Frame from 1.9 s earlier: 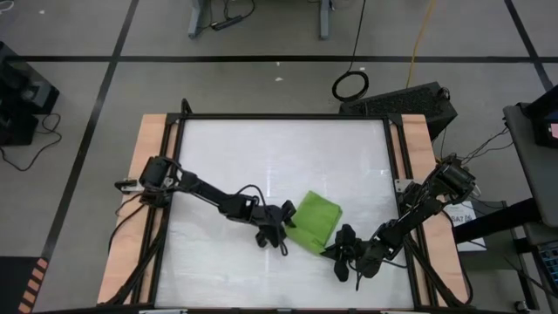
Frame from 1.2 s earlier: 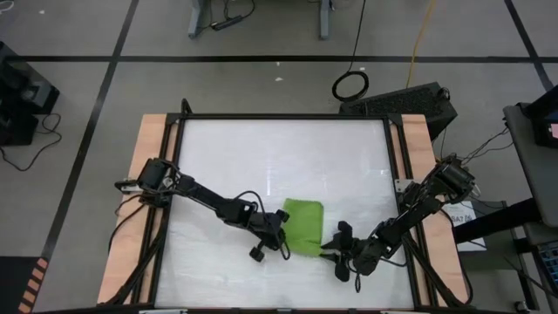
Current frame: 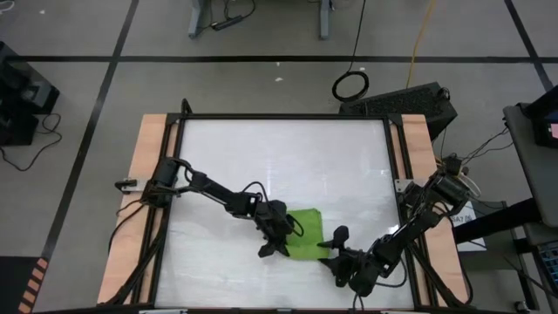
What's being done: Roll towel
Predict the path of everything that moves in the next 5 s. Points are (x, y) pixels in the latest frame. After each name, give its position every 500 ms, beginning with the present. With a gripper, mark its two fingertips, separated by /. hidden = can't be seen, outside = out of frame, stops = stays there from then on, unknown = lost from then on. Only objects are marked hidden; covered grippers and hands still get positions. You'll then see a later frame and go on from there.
robot's right gripper: (318, 256)/(318, 243) (319, 251)/(318, 249) (320, 258)/(320, 257) (316, 256)/(316, 256) (314, 257)/(314, 256) (312, 256)/(312, 254) (318, 262)/(316, 246) (322, 258)/(320, 243) (317, 257)/(315, 244) (315, 247)/(315, 244) (313, 252)/(313, 251)

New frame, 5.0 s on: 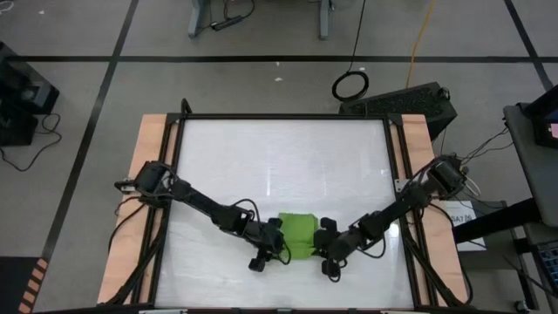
robot's left gripper: (284, 251)/(280, 260) (279, 248)/(274, 258) (282, 246)/(277, 253) (285, 235)/(280, 243) (285, 235)/(282, 242) (282, 247)/(282, 248) (282, 249)/(281, 250) (282, 248)/(281, 249) (282, 250)/(281, 251) (285, 248)/(284, 250) (290, 236)/(285, 246)
robot's right gripper: (313, 252)/(313, 251) (313, 251)/(313, 251) (311, 250)/(311, 250) (311, 253)/(311, 252) (312, 257)/(312, 252) (322, 260)/(320, 247) (323, 264)/(320, 251) (312, 263)/(309, 250) (314, 252)/(313, 244) (315, 248)/(315, 247) (317, 253)/(317, 252)

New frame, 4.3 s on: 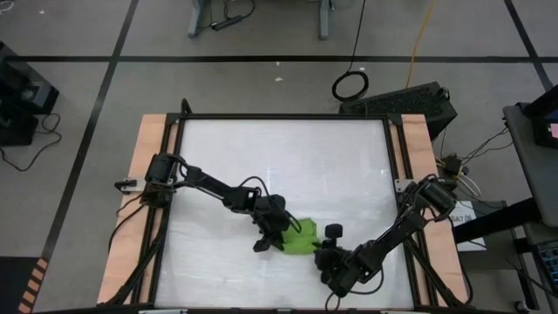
robot's left gripper: (284, 249)/(283, 250) (288, 241)/(284, 250) (287, 244)/(281, 253) (293, 242)/(287, 250) (298, 237)/(289, 249) (290, 242)/(285, 247) (287, 242)/(287, 243) (286, 242)/(285, 242) (285, 241)/(284, 242) (285, 241)/(284, 243) (287, 228)/(282, 241)
robot's right gripper: (314, 247)/(314, 243) (317, 254)/(317, 253) (315, 252)/(315, 251) (316, 254)/(316, 253) (316, 255)/(316, 254) (315, 254)/(316, 253) (315, 257)/(315, 251) (318, 264)/(315, 248) (314, 253)/(313, 241) (314, 243)/(314, 238) (314, 244)/(314, 243)

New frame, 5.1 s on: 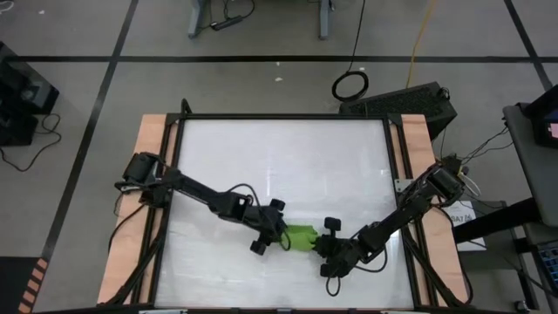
green towel: (298, 237) (297, 240) (296, 242) (297, 242) (298, 241) (297, 239) (295, 236) (293, 234) (289, 227) (285, 213) (285, 207)
robot's left gripper: (288, 228)/(282, 240) (286, 237)/(280, 248) (283, 239)/(276, 249) (279, 239)/(278, 240) (279, 240)/(279, 241) (279, 235)/(279, 236) (280, 233)/(279, 235) (279, 233)/(279, 236) (275, 222)/(273, 230) (261, 220)/(259, 230) (243, 216)/(242, 227)
robot's right gripper: (314, 246)/(314, 245) (311, 252)/(311, 251) (308, 251)/(308, 250) (308, 253)/(309, 251) (308, 255)/(309, 251) (313, 257)/(313, 246) (303, 250)/(302, 244) (301, 236)/(301, 234) (300, 231)/(301, 230) (294, 215)/(294, 214) (291, 211)/(291, 208)

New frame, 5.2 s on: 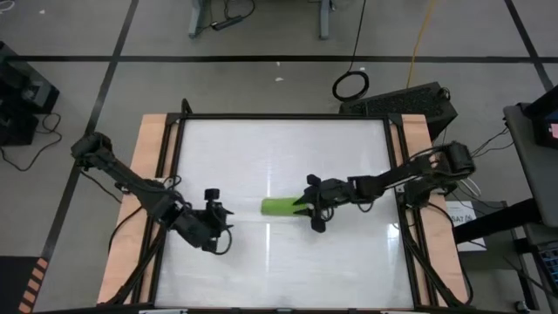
robot's right gripper: (293, 212)/(293, 206) (325, 217)/(323, 207) (346, 216)/(345, 207) (351, 227)/(348, 218) stops

